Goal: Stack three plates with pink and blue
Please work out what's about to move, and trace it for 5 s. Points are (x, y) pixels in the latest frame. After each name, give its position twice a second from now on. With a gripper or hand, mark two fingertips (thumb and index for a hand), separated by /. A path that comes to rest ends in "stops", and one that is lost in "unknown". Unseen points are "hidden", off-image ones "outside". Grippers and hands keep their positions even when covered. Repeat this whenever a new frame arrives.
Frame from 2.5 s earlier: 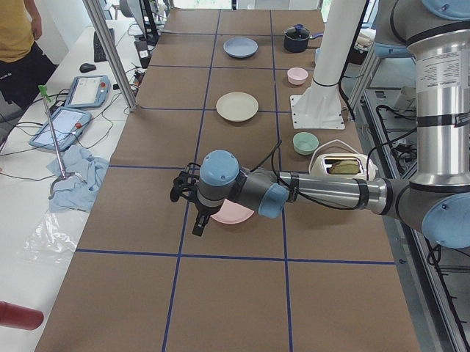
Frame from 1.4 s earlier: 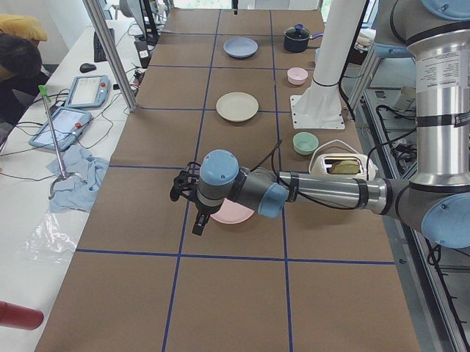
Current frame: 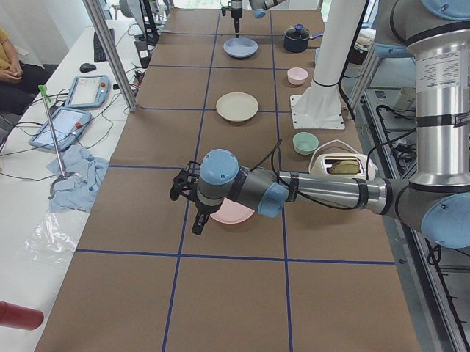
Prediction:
human hand on the left: (16, 74)/(21, 79) (27, 80)/(33, 85) (34, 84)/(40, 89) outside outside outside (37, 75)/(43, 78) stops
human hand on the right: (13, 71)/(18, 76) (24, 76)/(29, 82) (32, 80)/(36, 85) outside outside outside (37, 72)/(43, 78) stops
robot's left gripper: (198, 228)/(208, 204) (198, 228)/(208, 204) (198, 228)/(208, 204) (198, 226)/(208, 202) (198, 226)/(208, 203) (198, 227)/(208, 203) (199, 229)/(210, 206) (202, 233)/(211, 213) (214, 231)/(221, 211) (223, 230)/(228, 212) (223, 230)/(226, 216)

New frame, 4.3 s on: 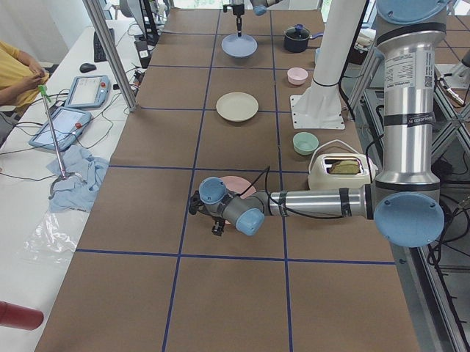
pink plate: (231, 200) (232, 199) (232, 198) (232, 197) (231, 166) (229, 132) (230, 110) (233, 103) (236, 98) (237, 100) (237, 102)
blue plate: (239, 45) (239, 45) (239, 45) (239, 44) (238, 43) (237, 42) (236, 42) (233, 41) (231, 41) stops
robot's left gripper: (221, 230)/(227, 212) (223, 230)/(227, 216) (223, 228)/(227, 216) (226, 222)/(227, 219) (226, 198)/(226, 197) (220, 156)/(220, 155) (228, 126)/(228, 125) (234, 116)/(234, 115) stops

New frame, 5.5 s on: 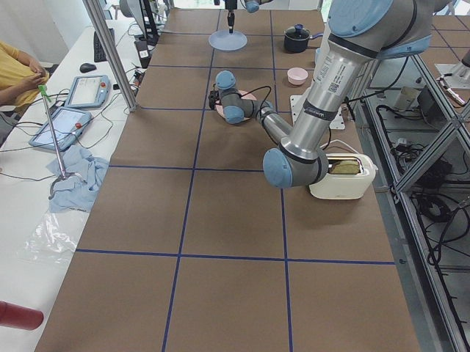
blue plate: (228, 40) (224, 56) (223, 72) (227, 85) (232, 93) (235, 97) (236, 98) (237, 102) stops
robot's left gripper: (235, 120)/(236, 108) (230, 126)/(233, 109) (223, 143)/(228, 126) (220, 147)/(226, 130) (220, 148)/(225, 131) (220, 147)/(225, 131) (221, 147)/(226, 130) (220, 147)/(226, 130) (217, 151)/(223, 134) (209, 172)/(219, 155) (193, 218)/(208, 199)
robot's right gripper: (233, 31)/(233, 31) (230, 43)/(230, 43) (230, 63)/(230, 62) (237, 77)/(238, 77) (241, 84)/(242, 84) (243, 86)/(243, 86) (244, 87)/(244, 86) (242, 86)/(245, 85) (234, 73)/(240, 70) (228, 44)/(232, 40) (232, 19)/(233, 14)

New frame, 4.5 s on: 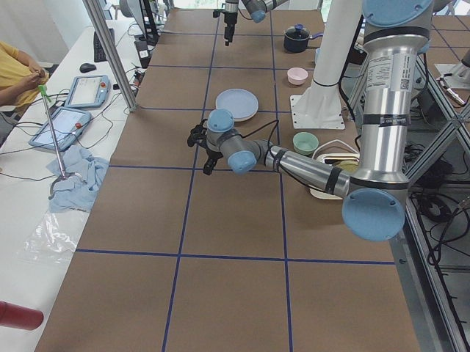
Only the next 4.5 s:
robot's left gripper: (209, 171)/(219, 154) (194, 216)/(209, 197) (190, 238)/(205, 217) (188, 238)/(203, 217) (193, 237)/(208, 216) (194, 239)/(209, 217) (194, 237)/(209, 216) (194, 237)/(209, 216) (194, 239)/(209, 217) (193, 251)/(206, 228)
robot's right gripper: (228, 45)/(232, 42) (231, 20)/(232, 15) (235, 8)/(234, 2) stops

